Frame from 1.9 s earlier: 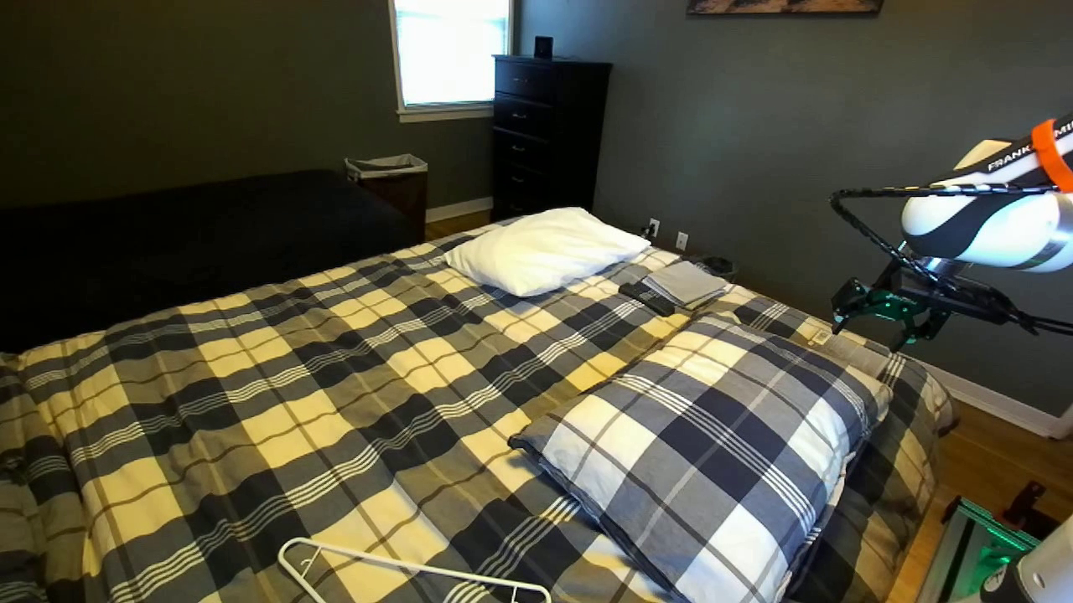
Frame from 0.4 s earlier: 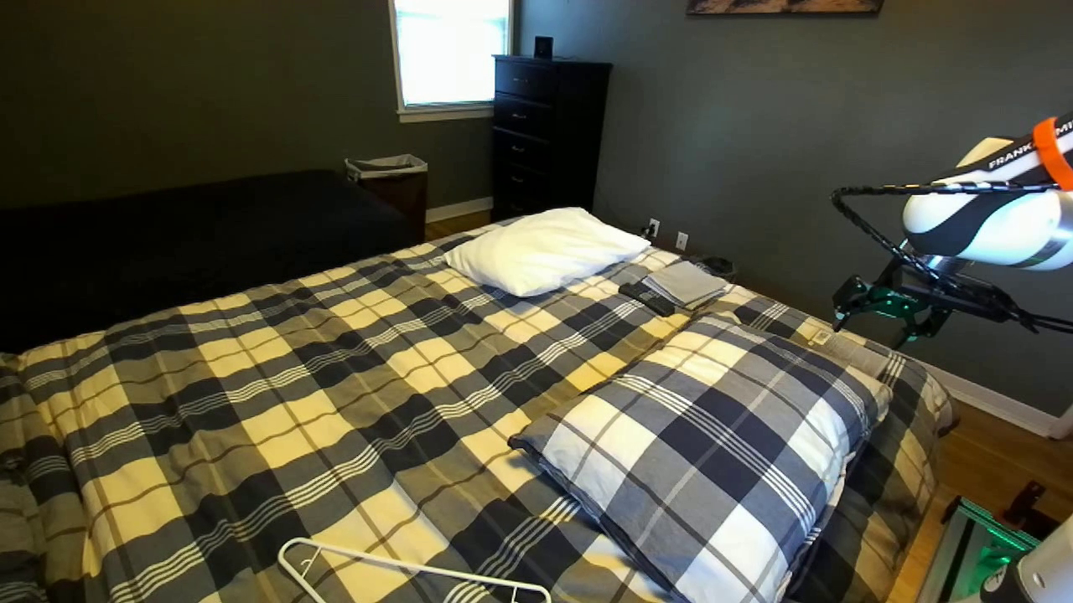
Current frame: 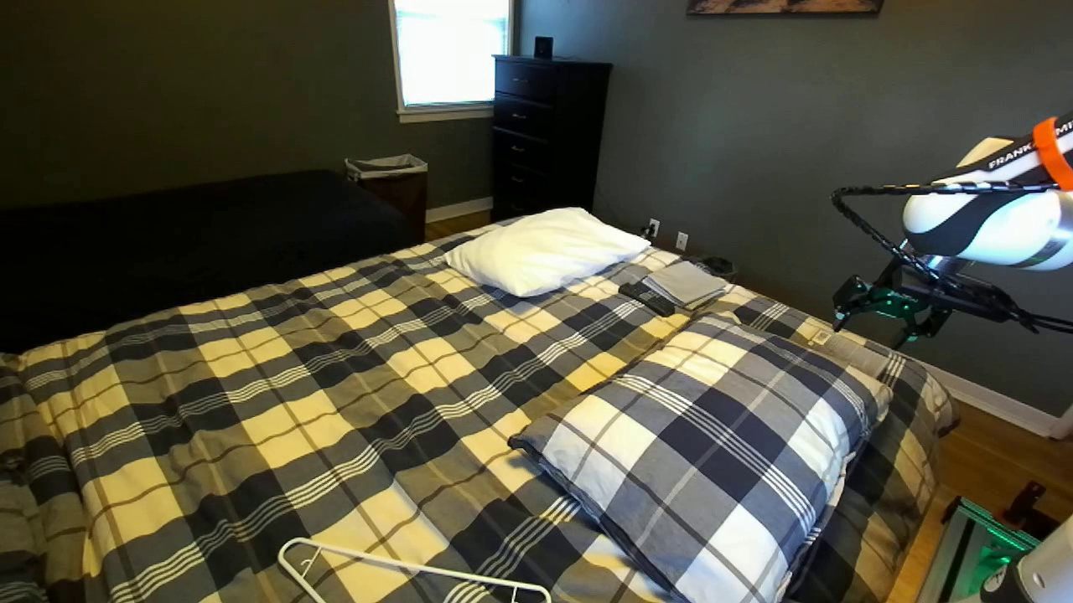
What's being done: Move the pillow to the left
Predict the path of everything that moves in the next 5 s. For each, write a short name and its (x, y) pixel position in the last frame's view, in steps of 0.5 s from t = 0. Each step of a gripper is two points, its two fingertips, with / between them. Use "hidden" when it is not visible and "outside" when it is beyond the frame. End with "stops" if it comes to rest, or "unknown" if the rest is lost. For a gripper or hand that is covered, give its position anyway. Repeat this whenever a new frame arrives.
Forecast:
plaid pillow: (711, 446) (711, 446) (711, 446) (711, 446) (711, 446) (710, 446) (705, 448) (702, 447) (689, 441) (676, 434) (664, 412)
gripper: (890, 346)/(837, 330) (890, 346)/(837, 330) (903, 354)/(851, 334) (962, 402)/(912, 369) (919, 406)/(876, 372) (873, 431)/(831, 400) (836, 444)/(813, 428) (818, 419)/(817, 419) (792, 367)/(792, 367) (742, 319)/(742, 319) (740, 307)/(740, 307)

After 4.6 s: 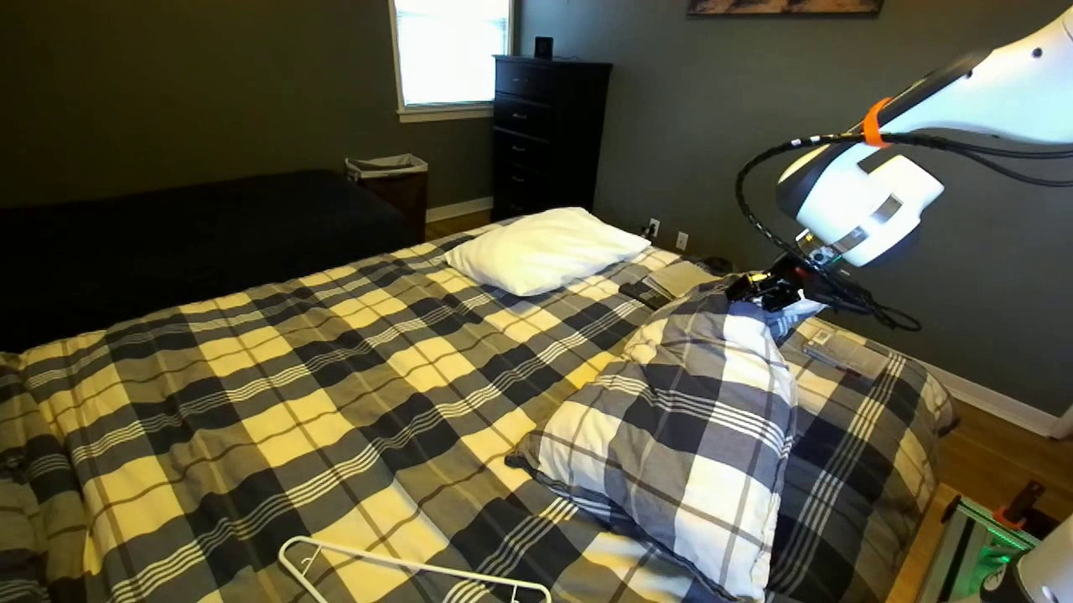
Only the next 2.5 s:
plaid pillow: (674, 432) (661, 407) (649, 382) (610, 353) (524, 348) (415, 356)
gripper: (738, 316)/(738, 316) (728, 292)/(728, 292) (631, 237)/(631, 237) (579, 228)/(579, 228) (540, 234)/(540, 234) (406, 245)/(406, 245)

